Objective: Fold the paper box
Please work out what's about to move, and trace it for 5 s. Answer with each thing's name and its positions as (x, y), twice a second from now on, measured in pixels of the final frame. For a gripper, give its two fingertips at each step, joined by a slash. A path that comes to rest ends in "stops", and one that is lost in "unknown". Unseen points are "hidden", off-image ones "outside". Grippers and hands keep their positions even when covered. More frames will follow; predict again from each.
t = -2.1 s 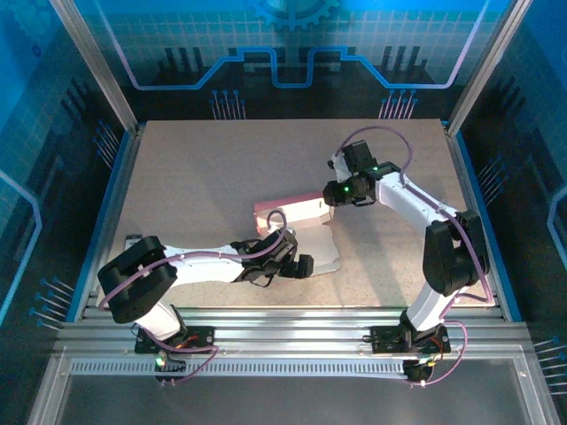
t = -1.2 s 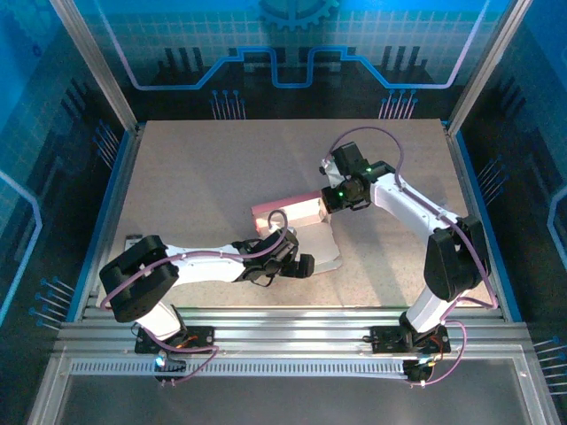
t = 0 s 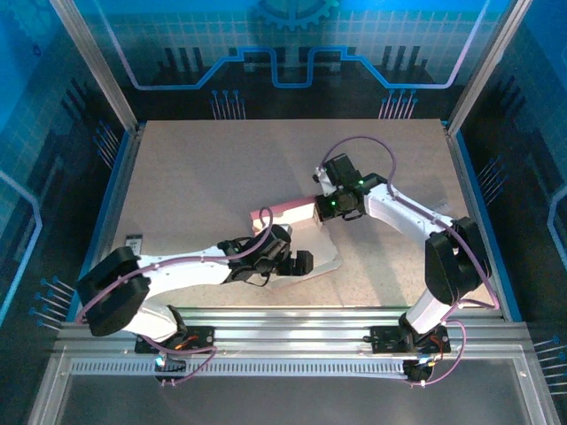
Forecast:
pink paper box: (294, 239) (290, 246) (286, 252) (284, 255) stops
robot's left gripper: (280, 262)/(308, 263) (263, 230)/(288, 227) (246, 217)/(269, 208) (261, 216)/(282, 207) (272, 209)/(292, 200) stops
robot's right gripper: (321, 210)/(321, 210) (311, 212)/(311, 211) (298, 214)/(299, 213) (298, 214)/(298, 213) (298, 213)/(298, 213) (296, 214)/(297, 213) (294, 217)/(300, 213) (299, 230)/(317, 218) (306, 222)/(327, 210) (309, 219)/(319, 213) (296, 219)/(305, 212)

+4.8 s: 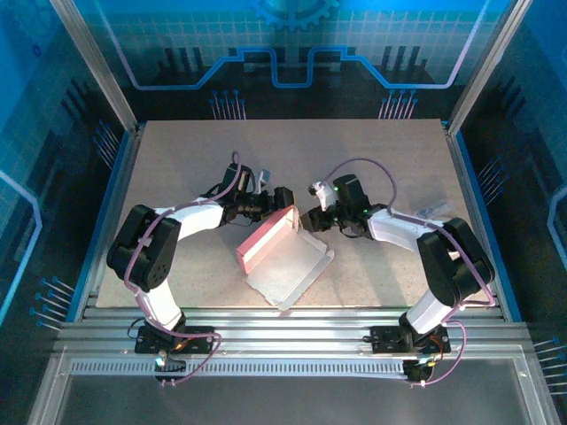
robot's left gripper: (275, 211)/(294, 202) (277, 211)/(296, 202) (279, 212)/(297, 203) (278, 212)/(295, 203) (276, 211)/(294, 201) (276, 211)/(295, 201) (273, 194)/(295, 189) (271, 195)/(297, 200) (276, 205)/(293, 212) (284, 206)/(293, 209) (274, 212)/(285, 212)
robot's right gripper: (301, 219)/(311, 213) (292, 218)/(301, 211) (288, 218)/(294, 214) (289, 213)/(293, 211) (291, 210)/(293, 209) (289, 214)/(295, 211) (294, 236)/(314, 225) (310, 242)/(336, 231) (325, 250)/(350, 241) (326, 256)/(351, 250) (334, 250)/(359, 247)

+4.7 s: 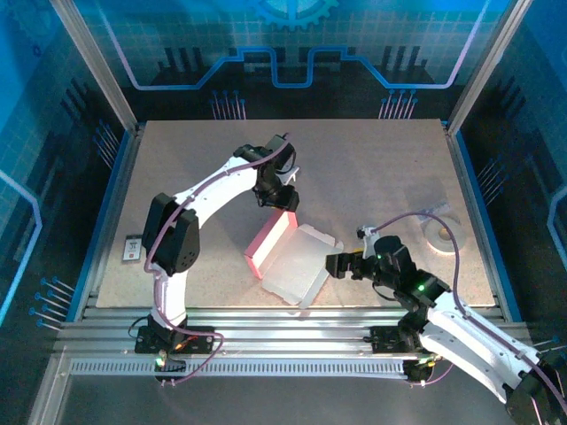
pink paper box: (292, 258) (292, 252) (294, 237) (299, 217) (298, 218) (297, 219) (295, 221) (291, 221) (288, 221) stops
robot's left gripper: (283, 207)/(292, 210) (261, 208)/(272, 205) (254, 207)/(261, 202) (249, 213)/(256, 206) (247, 215)/(254, 209) (246, 218)/(253, 212) (245, 222)/(252, 216) (241, 228)/(251, 219) (222, 219)/(241, 214) (228, 178)/(249, 184) (244, 171)/(261, 181)
robot's right gripper: (328, 257)/(352, 252) (334, 251)/(357, 248) (332, 255)/(345, 254) (337, 246)/(347, 245) (338, 232)/(349, 234) (340, 227)/(350, 229) (336, 225)/(340, 226) (334, 217)/(336, 217) (329, 209)/(331, 209) (325, 208)/(327, 207) (325, 208)/(326, 207)

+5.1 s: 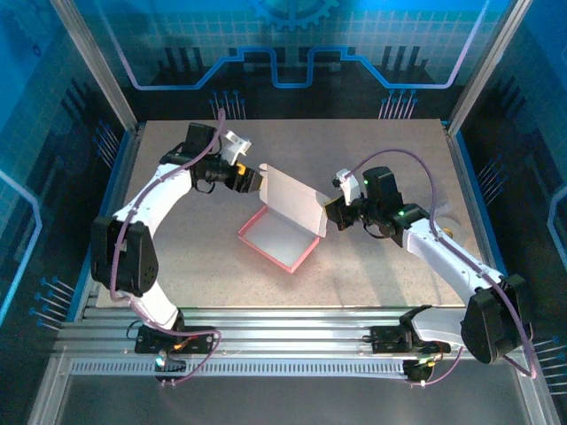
pink paper box: (283, 221) (283, 221) (285, 221) (286, 220) (289, 223) (292, 226) (295, 230) (297, 233) (299, 236) (300, 241) (300, 244)
robot's left gripper: (247, 171)/(262, 181) (254, 171)/(269, 180) (263, 177)/(272, 183) (265, 179)/(270, 182) (267, 181)/(268, 182) (264, 194)/(266, 195) (259, 203)/(261, 204) (262, 208)/(264, 208) (264, 217)/(266, 217) (265, 233)/(267, 233) (265, 246)/(268, 246)
robot's right gripper: (325, 208)/(326, 207) (325, 208)/(325, 208) (325, 209)/(325, 208) (326, 208)/(326, 208) (335, 203)/(337, 202) (335, 199)/(337, 199) (329, 200)/(331, 199) (330, 203)/(332, 203) (330, 208)/(333, 208) (331, 224)/(334, 224) (332, 239)/(336, 239)

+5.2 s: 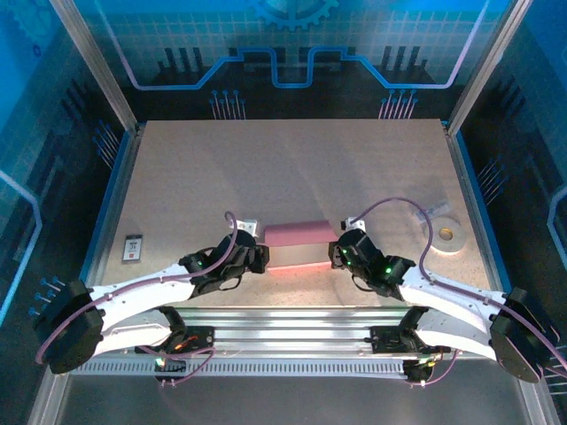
robot's left gripper: (265, 250)/(267, 251) (253, 260)/(262, 260) (242, 242)/(255, 240) (268, 229)/(281, 227) (276, 242)/(288, 241) (278, 254)/(291, 253) (278, 259)/(290, 258) (273, 256)/(288, 255) (258, 259)/(283, 257) (254, 269)/(280, 267) (264, 262)/(289, 258)
robot's right gripper: (333, 245)/(337, 245) (334, 252)/(345, 252) (332, 243)/(358, 240) (304, 234)/(328, 229) (304, 247)/(326, 244) (303, 254)/(326, 252) (302, 256)/(325, 254) (303, 255)/(327, 253) (321, 247)/(347, 245) (323, 260)/(351, 258) (316, 259)/(341, 258)

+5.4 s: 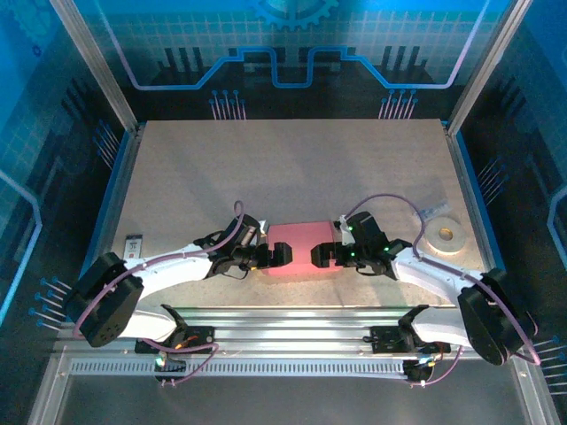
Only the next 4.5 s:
robot's left gripper: (265, 260)/(290, 257) (266, 258)/(291, 254) (267, 255)/(291, 251) (267, 246)/(291, 240) (270, 244)/(293, 233) (269, 246)/(293, 235) (268, 246)/(291, 234) (259, 235)/(283, 233) (261, 236)/(277, 242) (264, 237)/(275, 242)
robot's right gripper: (314, 256)/(339, 254) (312, 254)/(336, 252) (312, 252)/(336, 250) (316, 242)/(341, 242) (322, 235)/(347, 242) (322, 235)/(347, 244) (322, 237)/(346, 245) (331, 235)/(355, 236) (340, 242)/(352, 238) (343, 241)/(353, 238)

